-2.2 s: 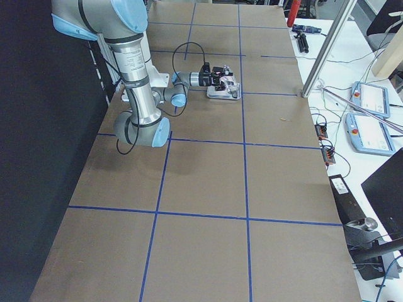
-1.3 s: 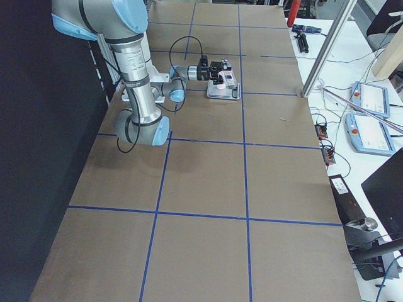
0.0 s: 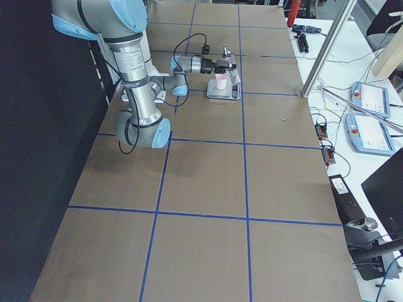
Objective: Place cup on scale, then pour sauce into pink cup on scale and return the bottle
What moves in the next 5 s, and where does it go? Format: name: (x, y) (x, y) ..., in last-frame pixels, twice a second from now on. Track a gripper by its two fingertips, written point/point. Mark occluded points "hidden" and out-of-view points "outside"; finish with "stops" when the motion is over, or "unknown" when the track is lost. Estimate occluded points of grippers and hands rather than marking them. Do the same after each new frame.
clear glass sauce bottle: (231, 67) (233, 80) (233, 87) (232, 94) (231, 103) (230, 113) (229, 120) (228, 123) (226, 127) stops
robot's right gripper: (235, 72)/(238, 69) (236, 81)/(241, 80) (235, 88)/(240, 91) (234, 93)/(238, 98) (233, 101)/(236, 109) (232, 113)/(234, 122) (233, 124)/(234, 132) (233, 126)/(234, 134) (229, 125)/(231, 134) stops

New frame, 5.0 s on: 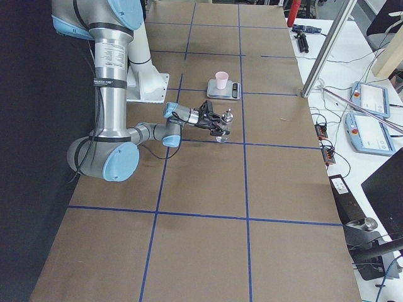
robot's right gripper: (228, 125)/(229, 133) (227, 125)/(229, 134) (227, 125)/(229, 134) (226, 124)/(229, 134) (225, 122)/(228, 134) (224, 123)/(228, 134) (221, 123)/(225, 134) (216, 124)/(220, 135) (209, 119)/(213, 132) (206, 111)/(211, 124) (215, 109)/(220, 124)

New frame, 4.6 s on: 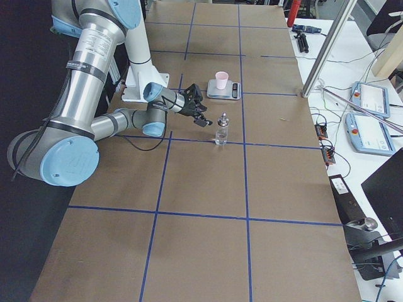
robot's left gripper: outside outside outside outside outside outside outside/(231, 0) stops
robot's right gripper: (206, 110)/(212, 123) (217, 109)/(223, 124) (232, 116)/(239, 132) (235, 136)/(243, 153) (231, 153)/(236, 169) (227, 159)/(230, 177) (225, 161)/(225, 181) (225, 172)/(225, 193) (226, 181)/(225, 202) (228, 187)/(229, 208) (228, 188)/(229, 210)

